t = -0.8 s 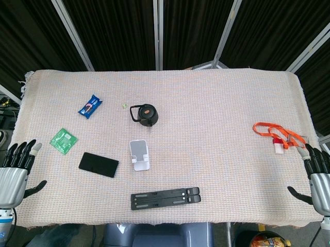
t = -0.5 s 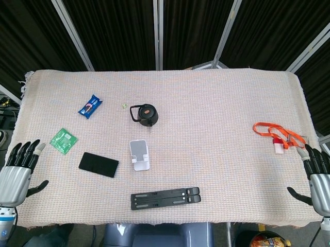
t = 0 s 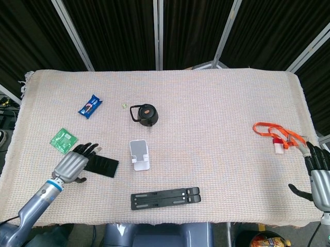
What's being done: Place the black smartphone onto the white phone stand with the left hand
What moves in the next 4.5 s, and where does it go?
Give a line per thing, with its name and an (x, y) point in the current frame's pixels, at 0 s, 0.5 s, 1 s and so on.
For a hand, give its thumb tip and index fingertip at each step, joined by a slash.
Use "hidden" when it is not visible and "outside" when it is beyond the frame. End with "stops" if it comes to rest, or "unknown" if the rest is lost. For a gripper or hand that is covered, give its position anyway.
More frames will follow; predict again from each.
black smartphone: (98, 165) (98, 165) (97, 165) (102, 156) (120, 141) (128, 141) (133, 143) stops
left robot hand: (86, 179)/(101, 148) (92, 178)/(107, 152) (92, 176)/(105, 155) (92, 167)/(108, 148) (108, 147)/(131, 137) (115, 144)/(131, 135) (120, 145)/(136, 136) (126, 143)/(148, 134) (99, 148)/(113, 126) (64, 155)/(67, 118)
right robot hand: (289, 185)/(299, 144) (291, 185)/(301, 145) (291, 186)/(301, 145) (292, 186)/(301, 145) (298, 184)/(311, 145) (302, 183)/(317, 144) (304, 183)/(320, 144) (304, 184)/(320, 144) (302, 184)/(317, 145) (300, 185)/(315, 146)

